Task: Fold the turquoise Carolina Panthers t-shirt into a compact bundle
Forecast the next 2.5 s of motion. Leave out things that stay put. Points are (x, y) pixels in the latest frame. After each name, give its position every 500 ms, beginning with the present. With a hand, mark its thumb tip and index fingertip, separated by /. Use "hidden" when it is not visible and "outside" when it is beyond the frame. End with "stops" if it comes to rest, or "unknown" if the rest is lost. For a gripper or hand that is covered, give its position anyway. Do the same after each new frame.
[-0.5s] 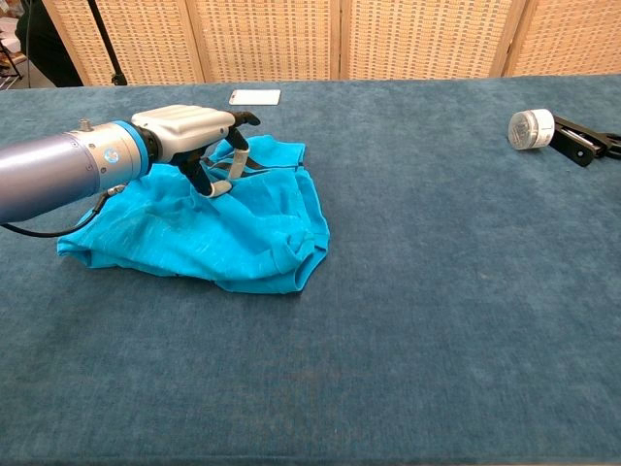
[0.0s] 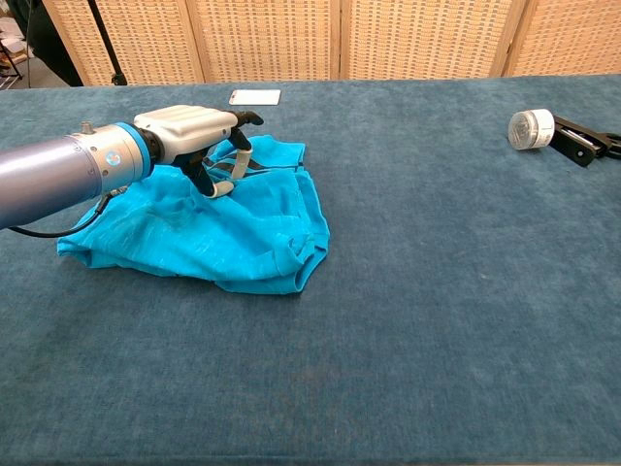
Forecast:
five-fingered robot hand: (231, 185)/(236, 178) (240, 176)/(244, 170) (251, 166)/(255, 159) (274, 148)/(278, 141) (293, 157)/(298, 152) (295, 168)/(324, 113)

